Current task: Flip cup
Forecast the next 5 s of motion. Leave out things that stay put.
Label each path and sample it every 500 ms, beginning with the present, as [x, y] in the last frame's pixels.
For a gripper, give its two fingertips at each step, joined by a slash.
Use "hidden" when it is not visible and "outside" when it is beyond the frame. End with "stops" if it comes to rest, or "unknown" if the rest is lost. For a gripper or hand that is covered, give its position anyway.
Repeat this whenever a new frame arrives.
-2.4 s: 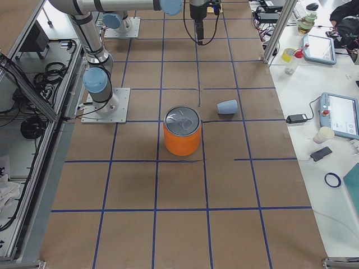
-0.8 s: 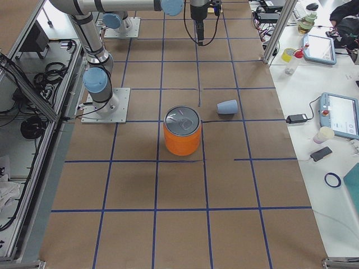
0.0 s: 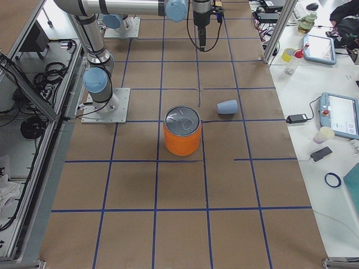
light blue cup: [227, 107] [227, 107] [227, 107] [227, 107] [226, 103] [224, 92] [222, 81] [219, 72] [216, 64] [213, 57] [210, 52]
robot's right gripper: [201, 41]/[202, 51] [214, 63]/[215, 74] [226, 92]/[226, 104] [229, 100]/[227, 112] [228, 104]/[227, 115] [227, 103]/[227, 112] [222, 84]/[227, 91] [215, 66]/[223, 70] [210, 57]/[221, 57] [210, 57]/[221, 55] [204, 53]/[215, 51]

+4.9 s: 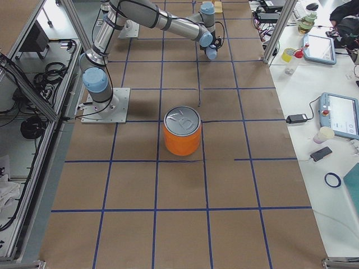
robot's left gripper: outside outside outside outside outside outside outside outside/[194, 4] [191, 16]/[204, 18] [200, 32]/[213, 30] [203, 42]/[215, 40]
robot's right gripper: [206, 54]/[216, 52] [202, 52]/[212, 50] [199, 53]/[210, 51] [200, 53]/[212, 51] [205, 52]/[219, 51] [209, 47]/[223, 48] [206, 43]/[218, 49] [202, 38]/[209, 47] [201, 32]/[202, 43] stops

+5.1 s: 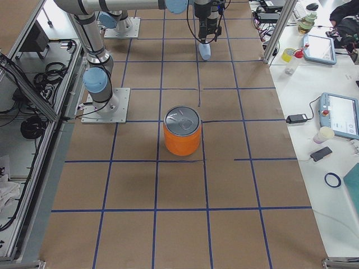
light blue cup: [205, 52] [205, 52] [205, 52] [205, 51] [207, 48] [209, 44] [210, 35] [210, 24] [210, 14] [211, 8] [211, 7]
robot's left gripper: [203, 43]/[215, 41] [200, 47]/[212, 45] [198, 48]/[210, 46] [197, 49]/[208, 48] [200, 49]/[210, 48] [203, 43]/[214, 42] [204, 34]/[215, 33] [205, 22]/[215, 23] [208, 8]/[216, 13] outside/[219, 7] outside/[218, 3]

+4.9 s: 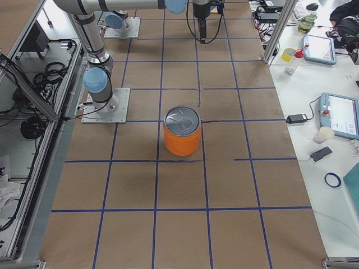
light blue cup: [211, 6] [212, 8] [212, 10] [214, 13] [216, 17] [219, 20] [221, 23] [221, 25] [220, 25] [219, 24] [218, 22]
robot's left gripper: outside/[218, 4] outside/[218, 2] outside/[219, 5] [212, 6]/[220, 12] [212, 5]/[221, 10] [216, 7]/[225, 11] [217, 12]/[227, 15] [217, 13]/[226, 16] [216, 11]/[226, 14] [214, 13]/[225, 17] [215, 13]/[226, 17]

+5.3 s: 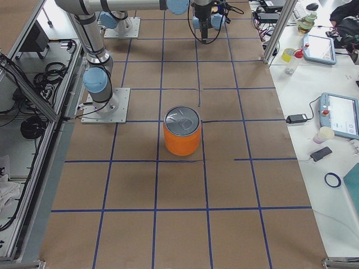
robot's left gripper: [217, 14]/[227, 19] [218, 13]/[229, 19] outside/[226, 6] outside/[211, 4] outside outside outside outside outside stops

